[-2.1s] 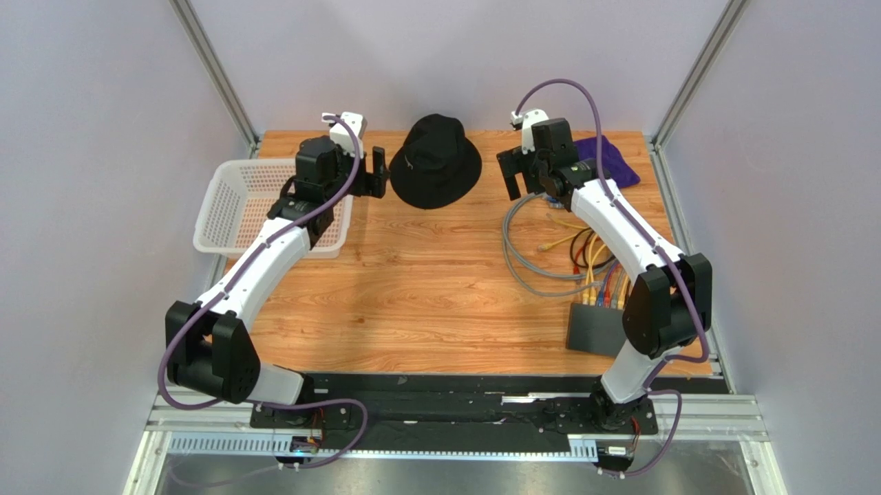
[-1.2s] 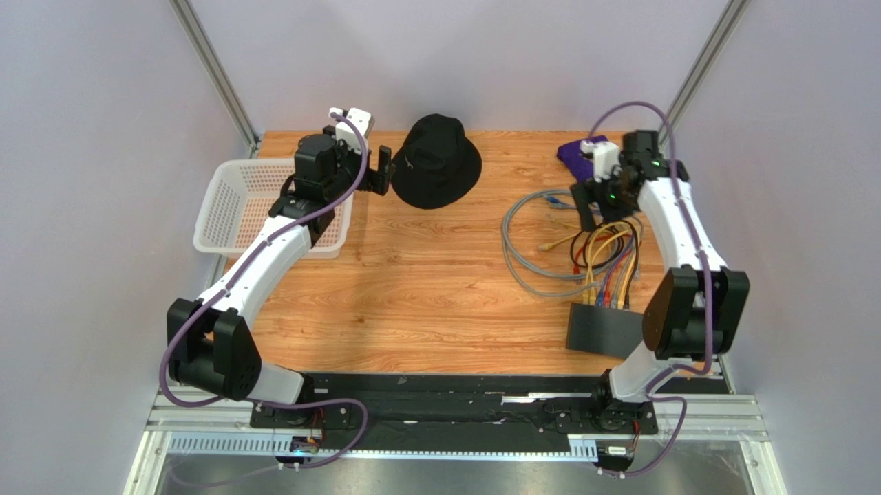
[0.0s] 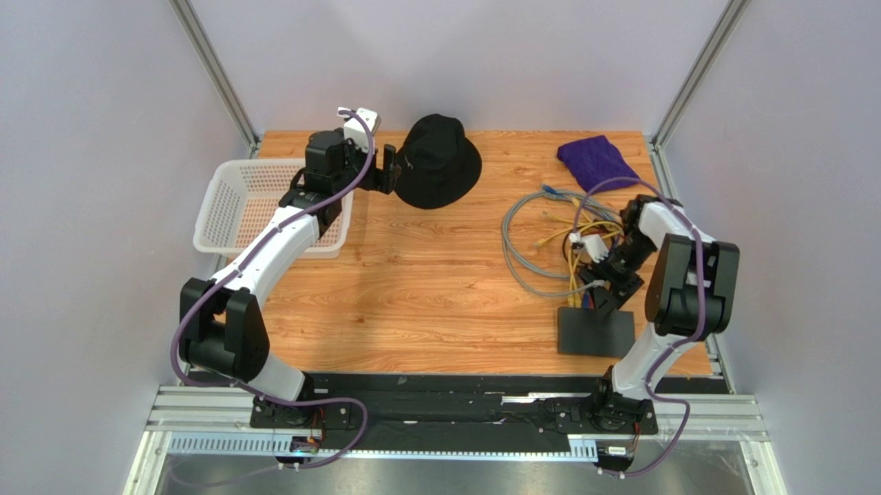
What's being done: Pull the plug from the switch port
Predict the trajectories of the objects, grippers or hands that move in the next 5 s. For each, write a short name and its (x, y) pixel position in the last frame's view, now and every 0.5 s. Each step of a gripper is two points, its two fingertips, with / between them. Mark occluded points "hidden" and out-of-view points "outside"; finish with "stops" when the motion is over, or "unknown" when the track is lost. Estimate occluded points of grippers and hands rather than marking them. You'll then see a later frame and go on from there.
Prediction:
black network switch: (596, 331) (520, 293) (513, 289) (512, 289) (512, 289) (512, 289) (511, 291) (509, 293) (506, 295) (492, 298) (459, 286)
bundle of coloured cables: (588, 249) (525, 219) (521, 214) (520, 213) (520, 213) (520, 213) (520, 214) (520, 215) (520, 217) (516, 221) (522, 237)
grey coiled cable: (559, 243) (540, 219) (537, 211) stops
robot's left gripper: (369, 158)/(398, 168) (364, 158)/(393, 170) (386, 178)/(408, 197) (390, 200)/(409, 215) (394, 221)/(414, 227) (402, 246)/(420, 247) (454, 286)/(459, 290) (477, 300)/(477, 300) (472, 313)/(472, 313) (473, 307)/(473, 307) (427, 276)/(427, 276)
robot's right gripper: (598, 320)/(613, 307) (526, 274)/(540, 263) (545, 245)/(567, 233) (542, 248)/(561, 221) (541, 281)/(553, 254) (530, 283)/(539, 265) (537, 292)/(548, 277) (534, 294)/(546, 283) (532, 295)/(544, 284) (521, 307)/(533, 295) (481, 314)/(492, 304)

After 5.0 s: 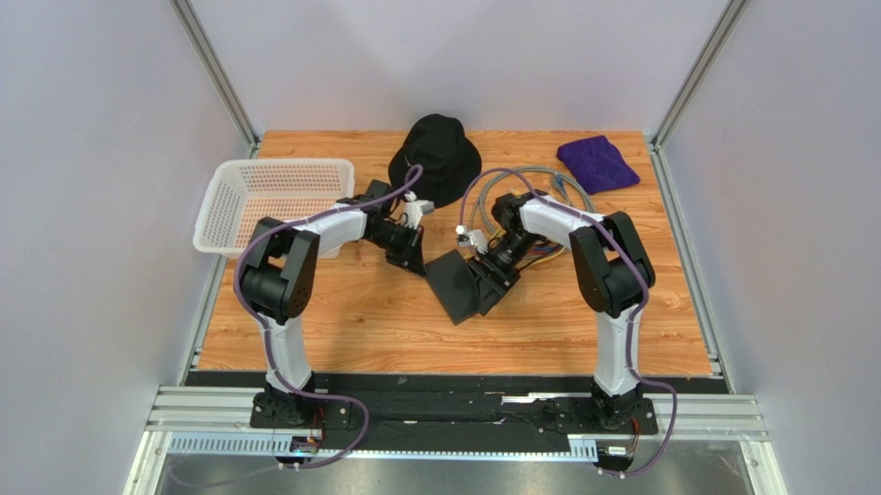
grey coiled cable: (535, 213) (535, 213) (535, 213) (535, 213) (534, 213) (537, 211) (558, 206) (581, 207) (590, 204) (596, 201) (596, 201)
purple cloth: (597, 164) (597, 164) (597, 164) (597, 164) (597, 164) (603, 164) (625, 162) (641, 159) stops
robot's left gripper: (427, 276)/(427, 276) (413, 254)/(416, 256) (415, 247)/(424, 249) (393, 253)/(407, 256) (393, 254)/(407, 256) (391, 260)/(405, 263) (389, 263)/(403, 266) (392, 266)/(405, 269) (400, 260)/(411, 262) (411, 263)/(411, 263) (403, 268)/(403, 268)
robot's right gripper: (481, 314)/(492, 304) (499, 295)/(508, 276) (505, 231)/(515, 204) (498, 245)/(508, 224) (508, 260)/(516, 242) (504, 235)/(505, 235) (539, 181)/(540, 181) (560, 175)/(564, 175) (527, 177)/(560, 171) (517, 286)/(517, 286) (494, 293)/(494, 293)

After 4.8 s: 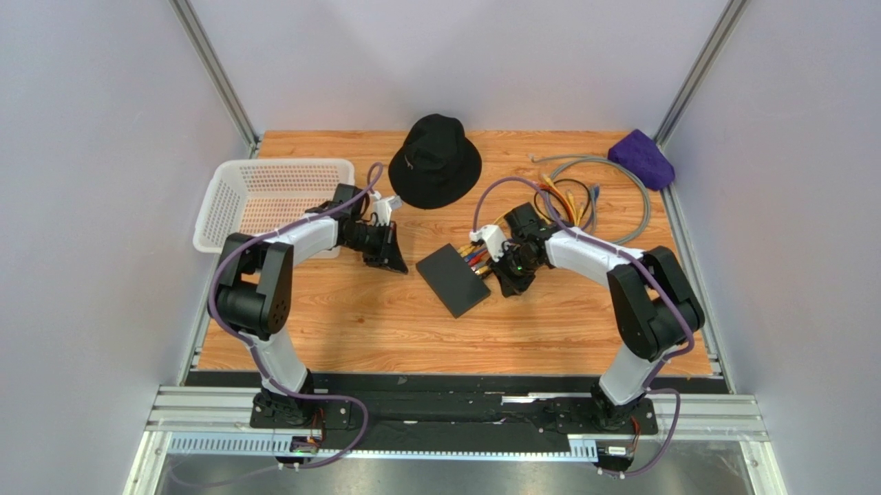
black network switch: (453, 281) (453, 281) (422, 285) (417, 286) (417, 286) (417, 286) (417, 286) (417, 286) (417, 286) (419, 284) (429, 272)
bundle of coloured cables: (530, 230) (530, 230) (513, 244) stops
grey coiled cable: (596, 201) (596, 201) (582, 217) stops
purple cloth: (641, 159) (641, 159) (641, 159) (641, 159) (641, 159) (641, 159) (626, 161) (585, 154) stops
robot's left gripper: (407, 271)/(407, 271) (396, 269)/(396, 269) (385, 260)/(385, 260) (377, 225)/(385, 231) (381, 211)/(390, 216) (378, 239)/(387, 242) (379, 235)/(388, 238) (373, 243)/(393, 248) (379, 259)/(398, 259) (390, 271)/(407, 268) (396, 243)/(415, 240)
robot's right gripper: (504, 295)/(504, 295) (488, 293)/(488, 293) (455, 307)/(455, 307) (481, 258)/(492, 236) (626, 152)/(626, 152) (637, 141)/(637, 141) (604, 154)/(604, 154) (549, 139)/(569, 132) (442, 231)/(450, 219) (442, 245)/(453, 234) (446, 244)/(458, 234)

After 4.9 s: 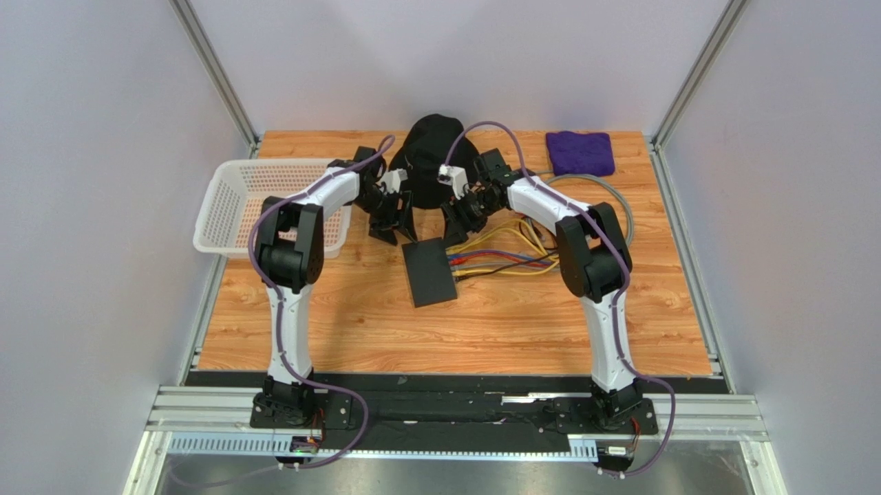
robot's right gripper: (445, 245)/(456, 234) (443, 236)/(451, 229) (449, 252)/(454, 247) (450, 250)/(454, 248) (450, 250)/(455, 248) (449, 250)/(454, 248) (451, 250)/(453, 249) (453, 247)/(453, 247) (452, 249)/(456, 248) (448, 255)/(452, 254) (447, 258)/(450, 256)

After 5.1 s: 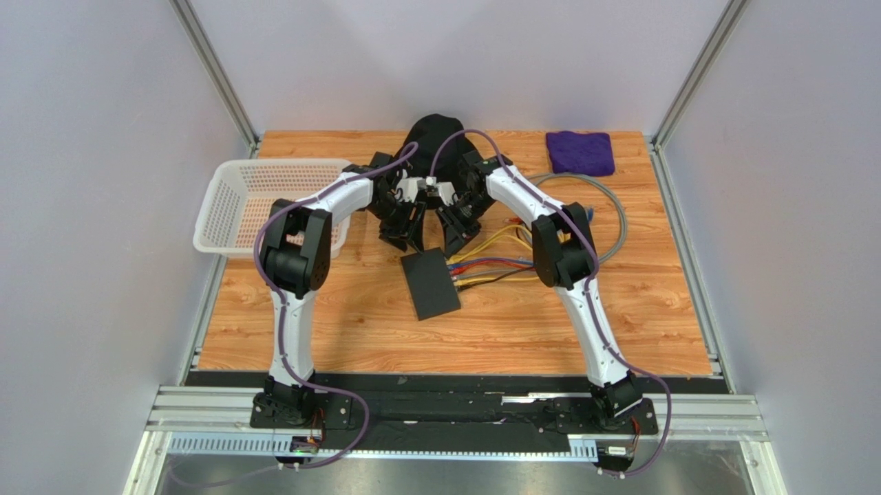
black network switch: (431, 283) (434, 284) (455, 292) (463, 295) (464, 296) (464, 298) (464, 298) (462, 300) (456, 306) stops
bundle of coloured cables: (516, 249) (517, 252) (534, 261) (538, 263) (538, 263) (538, 265) (538, 265) (538, 270) (537, 287) (538, 301) (538, 313)
grey coiled cable: (573, 221) (569, 223) (572, 225) (573, 226) (573, 226) (573, 226) (573, 226) (574, 228) (580, 235) (584, 242) (586, 249)
robot's left gripper: (407, 250)/(423, 251) (408, 250)/(424, 252) (401, 239)/(421, 242) (423, 264)/(440, 264) (435, 274)/(447, 274) (438, 275)/(446, 275) (439, 275)/(445, 275) (440, 275)/(445, 275) stops
robot's right gripper: (448, 258)/(451, 256) (456, 259)/(459, 257) (479, 265)/(481, 264) (489, 250)/(497, 247) (483, 271)/(488, 268) (484, 276)/(487, 273) (487, 274)/(487, 274) (484, 277)/(489, 275) (485, 288)/(490, 288) (489, 300)/(492, 300) (507, 304)/(509, 303)

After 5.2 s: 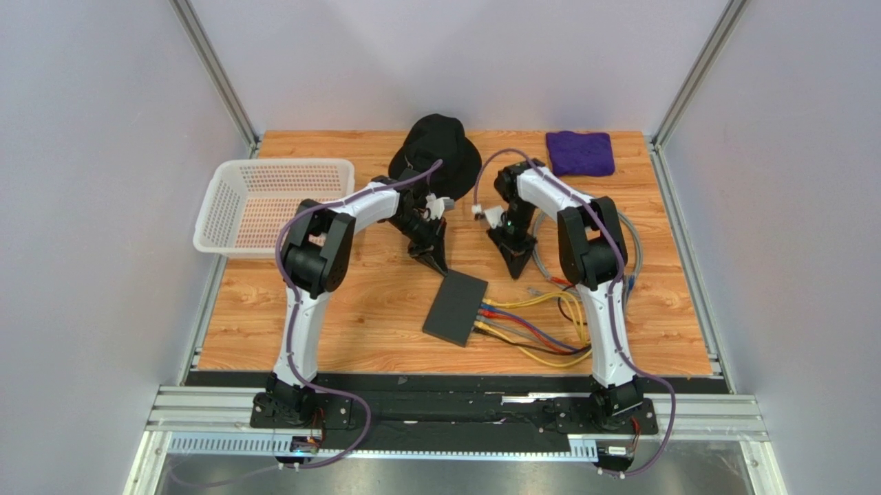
black network switch: (454, 308) (445, 295) (443, 293) (443, 293) (443, 293) (443, 293) (438, 292) (429, 292) stops
bundle of coloured cables: (538, 318) (538, 304) (541, 301) (538, 301) (535, 301) (533, 302) stops
robot's left gripper: (445, 272)/(445, 272) (418, 246)/(420, 246) (425, 236)/(433, 237) (421, 258)/(435, 258) (422, 271)/(436, 269) (408, 282)/(423, 278) (407, 270)/(421, 266) (408, 273)/(422, 270) stops
robot's right gripper: (515, 277)/(516, 277) (526, 238)/(534, 232) (526, 261)/(534, 255) (489, 268)/(502, 262) (486, 282)/(503, 275) (464, 269)/(480, 264) (458, 278)/(471, 275) (448, 274)/(461, 271) (451, 275)/(460, 274) (449, 280)/(455, 280) (450, 283)/(458, 284)

